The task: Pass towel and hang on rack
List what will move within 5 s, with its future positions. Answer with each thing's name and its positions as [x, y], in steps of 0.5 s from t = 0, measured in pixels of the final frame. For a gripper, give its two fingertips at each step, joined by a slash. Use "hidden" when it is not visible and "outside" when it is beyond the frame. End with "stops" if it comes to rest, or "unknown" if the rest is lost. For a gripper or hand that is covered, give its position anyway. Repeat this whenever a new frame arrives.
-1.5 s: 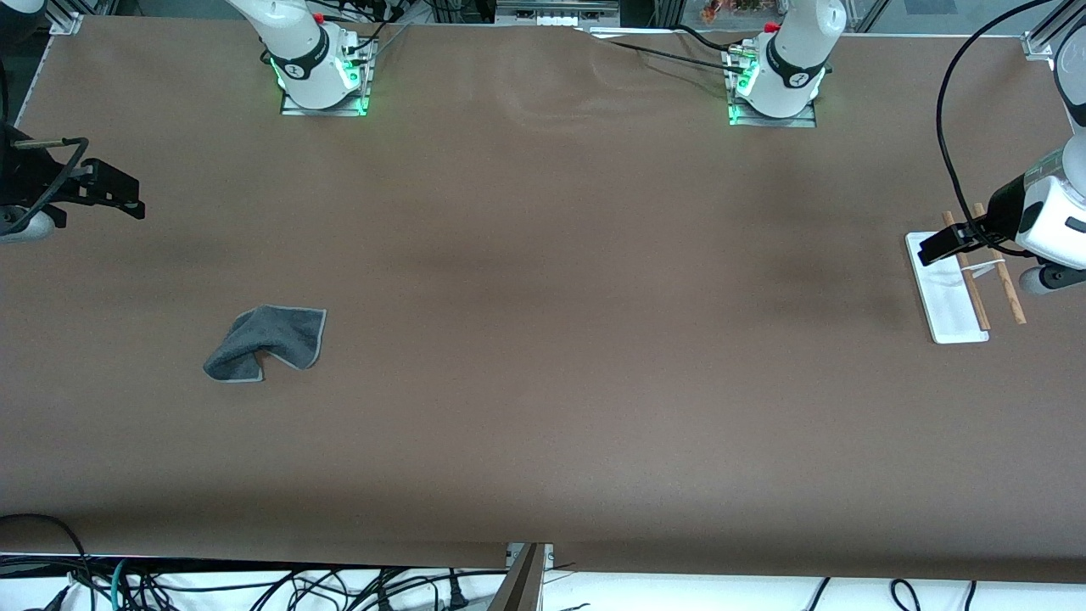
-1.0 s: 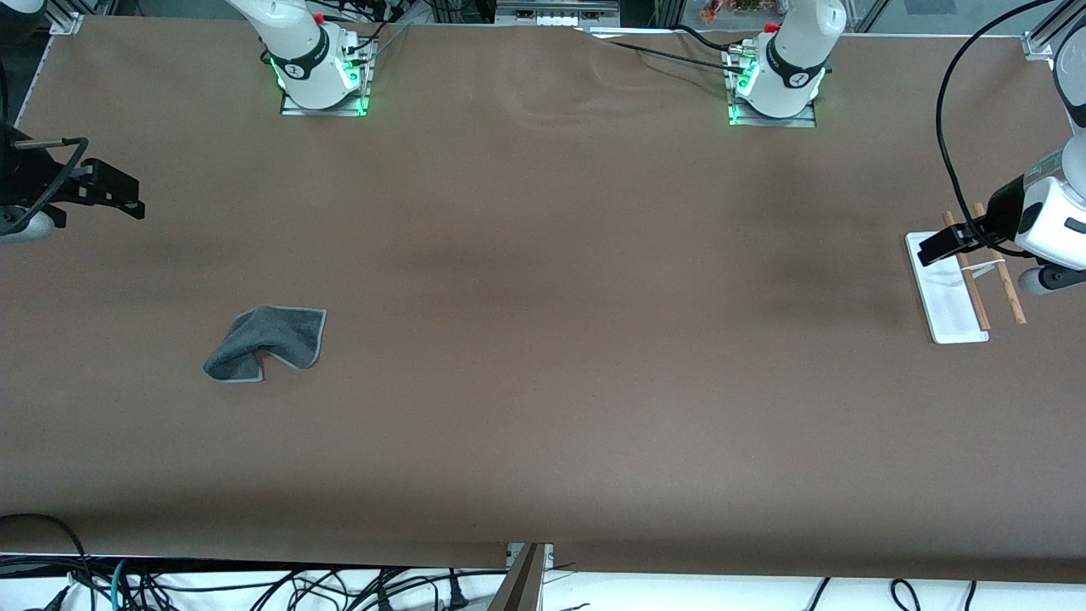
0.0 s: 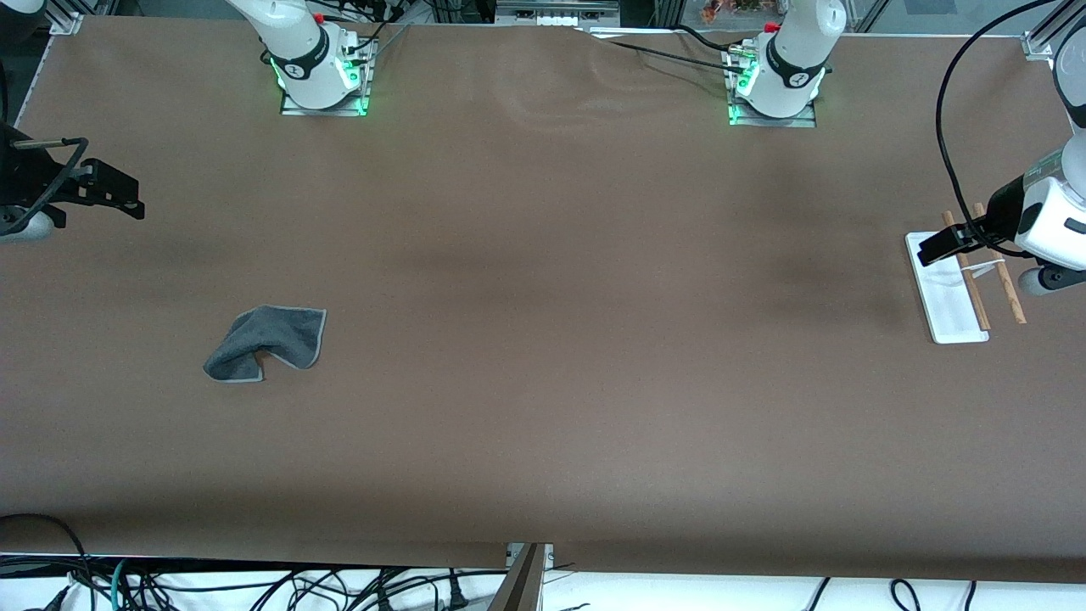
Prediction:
robot's right gripper: [67, 220]/[139, 213] [67, 221]/[139, 214] [79, 237]/[149, 229] [145, 299]/[204, 290] [208, 334]/[261, 324] [264, 343]/[311, 334] [284, 332]/[328, 323] [297, 323]/[339, 315] [309, 321]/[331, 316] [312, 326]/[313, 326] [270, 332]/[271, 332]

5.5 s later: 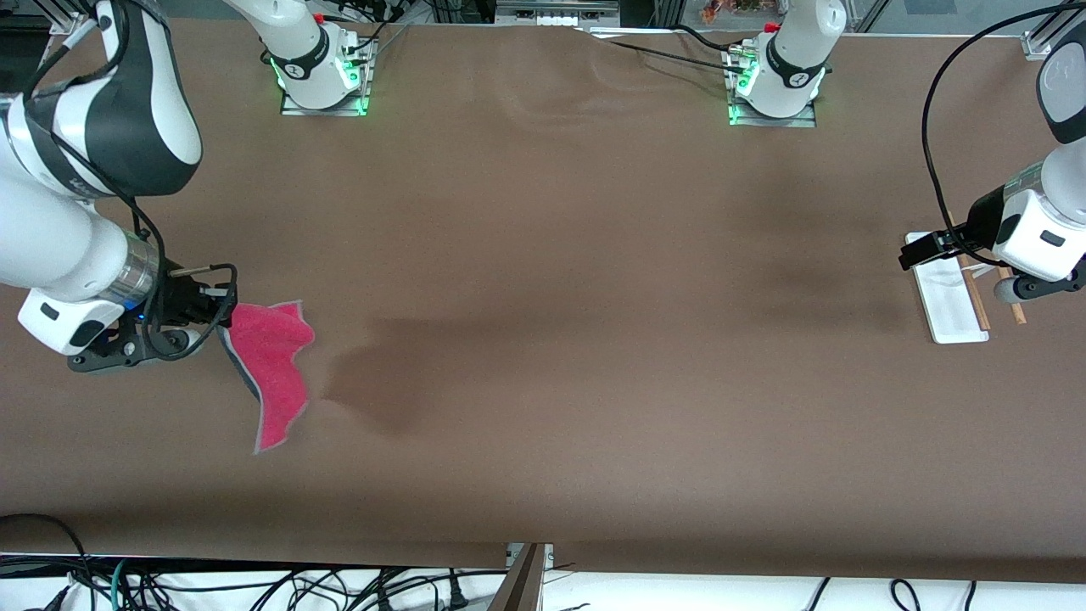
grey and pink towel: [270, 362] [364, 320] [456, 286] [546, 258] [571, 246] [597, 243] [590, 245] stops
robot's left gripper: [903, 263]/[960, 248] [900, 263]/[957, 248] [882, 264]/[935, 251] [824, 261]/[872, 263] [755, 266]/[801, 288] [683, 263]/[721, 300] [642, 254]/[674, 297] [635, 252]/[666, 296] [624, 252]/[654, 297] [606, 261]/[635, 306] [599, 273]/[625, 314]
robot's right gripper: [225, 321]/[226, 321] [315, 288]/[316, 288] [409, 248]/[410, 248] [525, 221]/[526, 220] [586, 194]/[587, 194] [594, 192]/[596, 191] stops

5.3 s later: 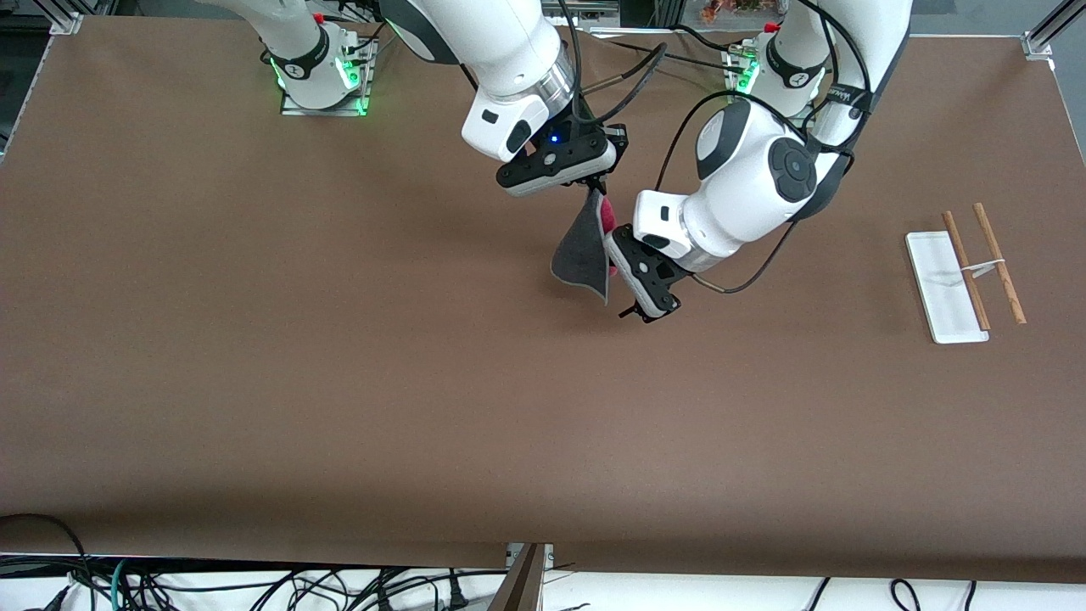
grey and pink towel: [585, 249] [584, 249] [582, 248] [584, 251] [602, 259] [626, 293] [703, 315] [830, 293] [961, 261] [978, 254] [990, 247]
robot's left gripper: [598, 274]/[621, 311] [597, 269]/[620, 313] [588, 262]/[611, 307] [592, 276]/[604, 299] [611, 293]/[612, 294] [638, 302]/[639, 302] [714, 301]/[715, 302] [890, 277]/[890, 277] [997, 234]/[998, 235] [1032, 214]/[1033, 215] [1053, 210]/[1053, 211]
robot's right gripper: [599, 192]/[600, 191] [599, 192]/[600, 192] [599, 192]/[600, 192] [599, 193]/[600, 193] [599, 193]/[600, 193] [596, 197]/[601, 196] [553, 218]/[602, 205] [411, 289]/[473, 277] [217, 337]/[277, 342] [38, 285]/[100, 306] [58, 212]/[126, 225]

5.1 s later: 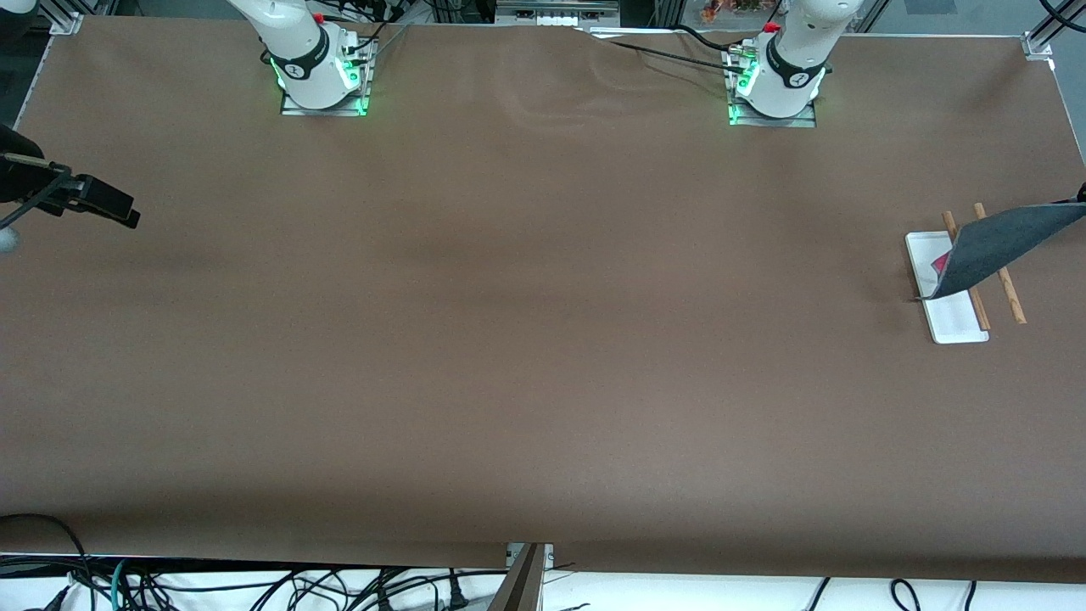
grey and pink towel: [993, 246] [991, 245] [990, 243] [988, 243] [980, 244] [967, 248] stops
robot's left gripper: [1055, 210]/[1056, 210] [1067, 213]/[1067, 214] [1067, 222]/[1067, 222] [1063, 230]/[1064, 231] [1048, 228]/[1053, 239] [1062, 213]/[1082, 248] outside outside [1062, 246]/outside [1020, 251]/[1062, 267] [959, 245]/[1013, 251]

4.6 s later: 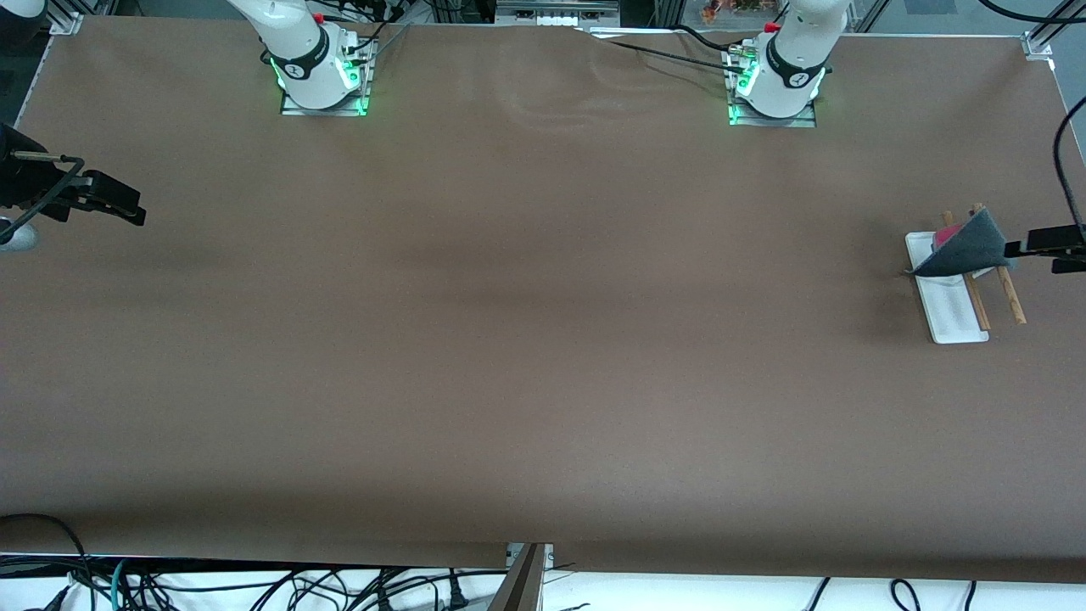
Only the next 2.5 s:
robot's left gripper: [1005, 251]/[1050, 265] [945, 242]/[1002, 247] [900, 218]/[958, 216] [927, 199]/[988, 196] [920, 202]/[982, 199] [917, 207]/[978, 203]

